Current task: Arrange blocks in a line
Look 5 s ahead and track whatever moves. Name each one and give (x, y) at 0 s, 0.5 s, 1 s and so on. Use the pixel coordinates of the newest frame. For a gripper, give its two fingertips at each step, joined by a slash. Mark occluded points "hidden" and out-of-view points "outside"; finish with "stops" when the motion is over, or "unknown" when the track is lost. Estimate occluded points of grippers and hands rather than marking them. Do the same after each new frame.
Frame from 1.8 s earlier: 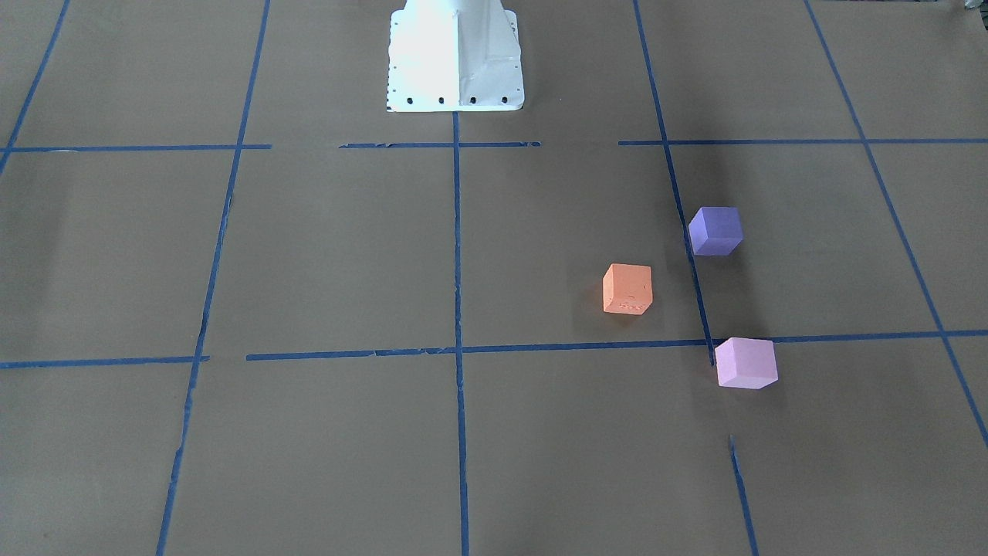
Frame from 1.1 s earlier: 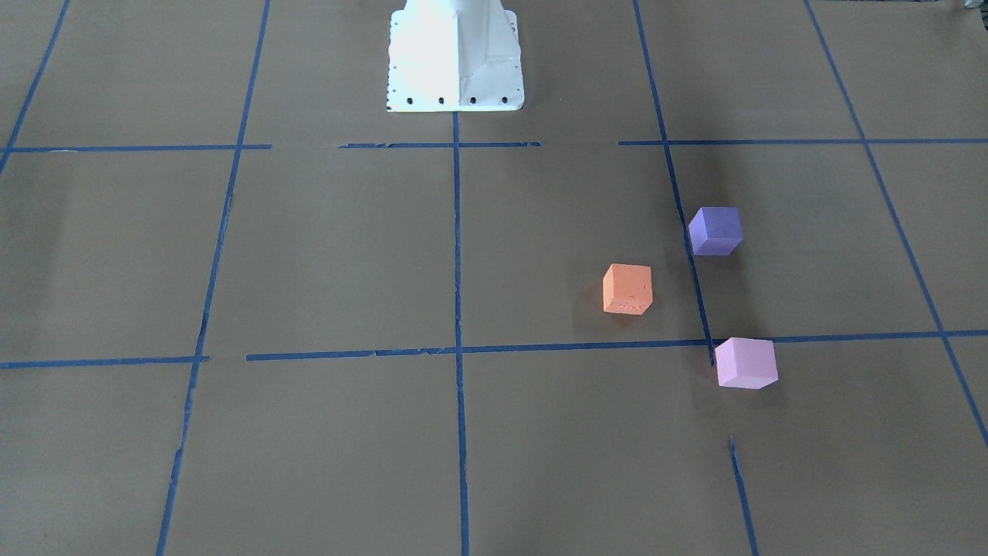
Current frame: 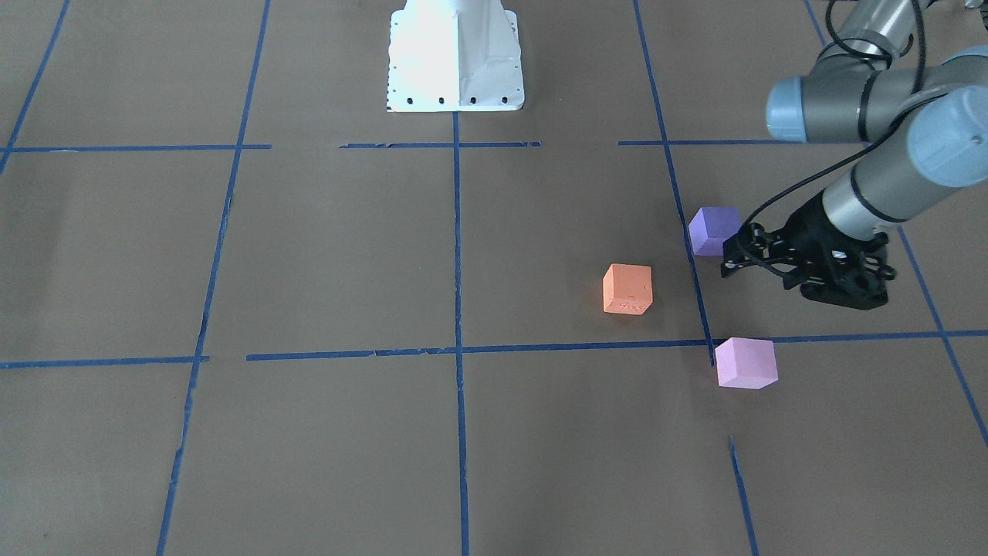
orange block: (627, 289) (627, 289) (627, 289) (627, 289) (627, 289) (651, 291) (680, 293) (709, 296) (724, 296) (736, 295) (747, 294)
robot's left gripper: (782, 284)/(724, 273) (676, 271)/(621, 264) (666, 275)/(612, 268) (662, 284)/(608, 278) (655, 289)/(603, 283) (652, 292)/(602, 286) (642, 291)/(608, 287) (713, 296)/(677, 292) (777, 286)/(742, 283) (779, 289)/(745, 287) (771, 295)/(738, 293)

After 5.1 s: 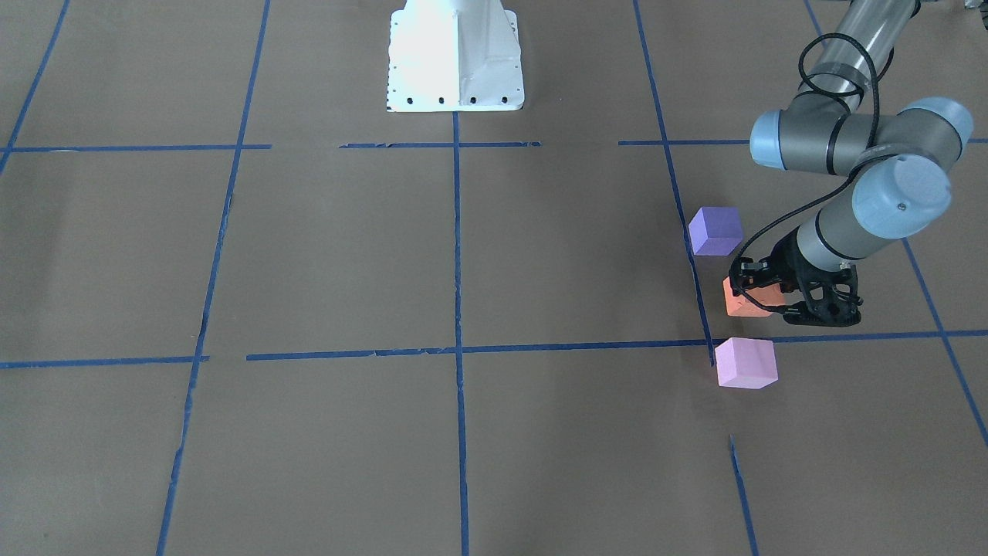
orange block: (750, 293) (742, 290) (734, 286) (729, 285) (728, 287) stops
robot's left gripper: (766, 294)/(734, 291) (747, 288)/(716, 285) (743, 286)/(713, 284) (741, 286)/(710, 283) (739, 288)/(709, 285) (739, 290)/(709, 286) (752, 290)/(704, 284) (763, 290)/(712, 285) (826, 278)/(768, 275) (919, 246)/(864, 251) outside/(963, 232)

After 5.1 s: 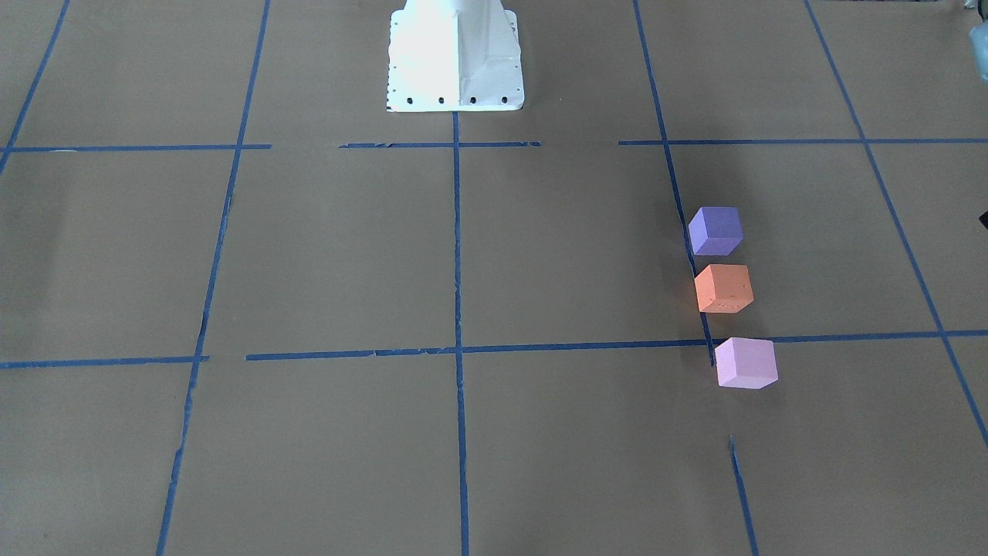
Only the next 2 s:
robot's left gripper: outside/(986, 226) outside outside stops

